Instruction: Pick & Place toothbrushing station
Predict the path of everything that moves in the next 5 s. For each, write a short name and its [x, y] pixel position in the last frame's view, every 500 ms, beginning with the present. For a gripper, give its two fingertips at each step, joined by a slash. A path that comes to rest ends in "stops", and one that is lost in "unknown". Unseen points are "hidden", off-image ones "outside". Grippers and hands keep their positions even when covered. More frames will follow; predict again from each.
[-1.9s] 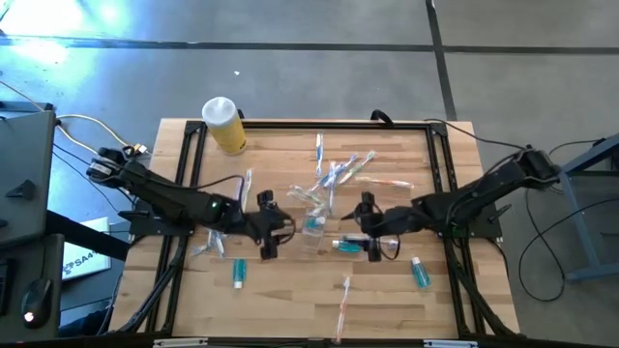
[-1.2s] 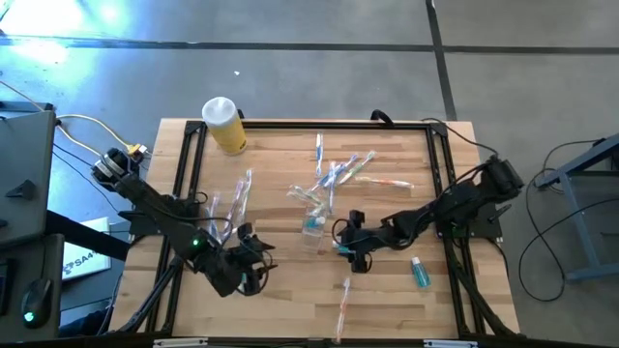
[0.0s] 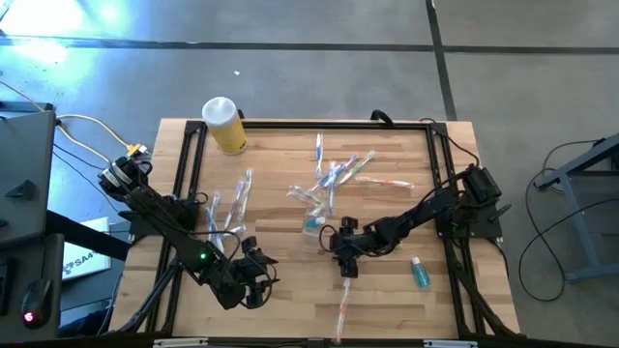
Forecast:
teal toothpaste tube: hidden hidden hidden hidden hidden hidden [325, 248] [327, 237] [317, 227] [317, 232] [319, 239]
robot's left gripper: [278, 263]/[280, 279] [278, 263]/[280, 279] [278, 262]/[280, 279] [278, 264]/[280, 280] [278, 262]/[277, 280] [269, 242]/[269, 260] [266, 241]/[267, 259] [267, 232]/[270, 249] [277, 216]/[281, 232] [299, 213]/[303, 229] [315, 225]/[314, 242]
robot's right gripper: [340, 256]/[340, 243] [342, 252]/[342, 247] [341, 252]/[341, 247] [339, 255]/[339, 250] [332, 255]/[331, 249] [320, 255]/[319, 248] [308, 261]/[306, 254] [320, 244]/[317, 237] [311, 231]/[308, 225] [311, 235]/[308, 230] [318, 250]/[313, 245]

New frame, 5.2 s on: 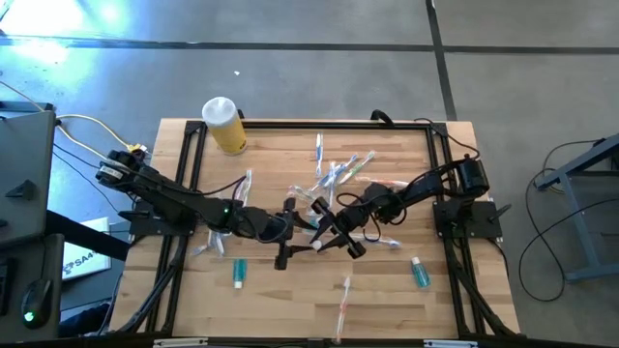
teal toothpaste tube: [320, 243] [320, 243] [320, 243] [318, 243] [313, 243] [307, 230] [310, 225] stops
robot's left gripper: [318, 229]/[316, 246] [322, 238]/[318, 256] [324, 242]/[322, 253] [323, 247]/[322, 251] [319, 244]/[318, 248] [312, 227]/[313, 231] [314, 222]/[314, 227] [317, 219]/[318, 223] [317, 216]/[318, 222] [313, 211]/[316, 231] [312, 216]/[314, 226]
robot's right gripper: [317, 250]/[313, 245] [317, 250]/[312, 245] [316, 251]/[312, 246] [320, 254]/[306, 240] [318, 242]/[310, 222] [321, 245]/[317, 224] [313, 236]/[312, 214] [308, 231]/[307, 214] [308, 223]/[308, 218] [311, 227]/[311, 222] [312, 227]/[311, 222]

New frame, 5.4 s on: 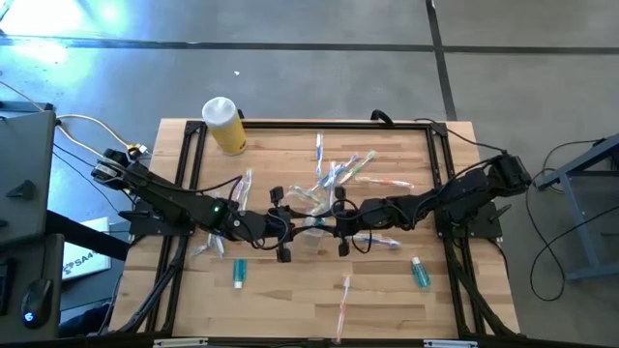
teal toothpaste tube: [310, 222] [306, 224] [302, 222] [303, 218] [307, 214] [309, 208] [309, 207] [309, 208] [309, 210] stops
clear plastic cup: [312, 231] [312, 231] [312, 231] [312, 231] [313, 229] [312, 222] [309, 217] stops
robot's left gripper: [312, 216]/[313, 222] [308, 220]/[309, 226] [302, 217]/[304, 223] [303, 211]/[304, 216] [308, 210]/[309, 216] [308, 209]/[309, 214] [305, 210]/[306, 215] [306, 209]/[308, 215] [308, 204]/[312, 219] [296, 215]/[299, 232] [228, 222]/[236, 236]
robot's right gripper: [312, 227]/[311, 222] [320, 223]/[324, 202] [326, 222]/[331, 199] [329, 215]/[335, 194] [329, 215]/[335, 194] [330, 215]/[335, 195] [328, 216]/[333, 195] [328, 218]/[332, 197] [328, 218]/[332, 197] [336, 199]/[346, 181] [336, 201]/[346, 182]

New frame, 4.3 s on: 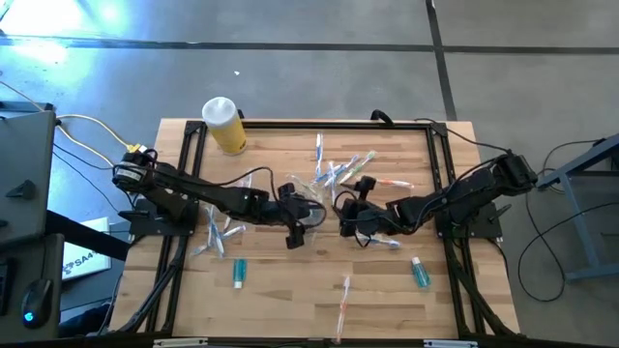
wrapped purple toothbrush: [233, 206] [233, 206] [233, 206] [233, 206] [233, 206] [235, 202] [248, 186] [275, 178] [297, 179] [309, 179] [312, 177]
wrapped green toothbrush: [245, 196] [245, 196] [245, 196] [245, 196] [245, 197] [249, 199] [267, 203] stops
robot's left gripper: [309, 208]/[312, 225] [246, 217]/[253, 233] [219, 217]/[227, 231] [231, 196]/[239, 209] [222, 197]/[231, 209] [229, 205]/[230, 206] [256, 177]/[257, 178] [279, 175]/[279, 175] [298, 178]/[298, 178] [310, 177]/[310, 178] [314, 176]/[314, 176]

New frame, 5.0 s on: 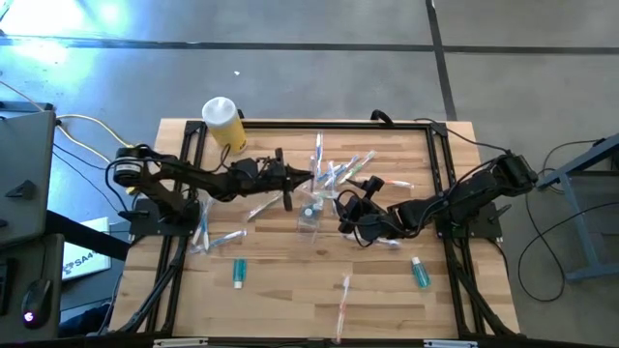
wrapped purple toothbrush: [312, 177] [312, 181] [312, 185] [311, 189] [312, 191] [312, 191] [316, 193] stops
robot's left gripper: [314, 176]/[314, 176] [315, 179]/[315, 180] [314, 179]/[315, 183] [313, 183]/[313, 186] [312, 183]/[313, 189] [311, 173]/[313, 186] [294, 186]/[294, 200] [252, 240]/[256, 252] [239, 290]/[250, 294] [225, 282]/[238, 283] [227, 279]/[240, 280]
robot's right gripper: [334, 199]/[346, 181] [334, 199]/[346, 181] [334, 199]/[346, 181] [335, 199]/[346, 181] [334, 197]/[346, 179] [335, 197]/[346, 179] [340, 198]/[353, 180] [341, 198]/[354, 181] [342, 212]/[353, 194] [344, 238]/[352, 217] [349, 250]/[355, 228]

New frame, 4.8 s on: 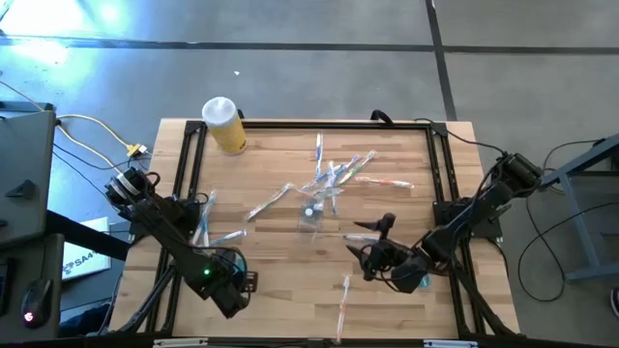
teal toothpaste tube: hidden hidden hidden [251, 257] [272, 238] [291, 220] hidden hidden hidden [261, 159] [272, 175]
robot's left gripper: [228, 282]/[241, 283] [235, 281]/[247, 281] [235, 281]/[245, 282] [239, 271]/[244, 273] [260, 236]/[262, 241] [288, 204]/[286, 208] [291, 199]/[286, 201] [295, 182]/[290, 183] [287, 172]/[282, 173] [262, 152]/[258, 154] [269, 159]/[266, 160]
robot's right gripper: [347, 246]/[354, 224] [353, 252]/[358, 230] [355, 252]/[361, 230] [355, 253]/[360, 231] [350, 239]/[357, 218] [349, 223]/[358, 203] [353, 240]/[361, 218] [355, 246]/[362, 224] [352, 241]/[361, 219] [345, 244]/[354, 223] [341, 234]/[351, 214]

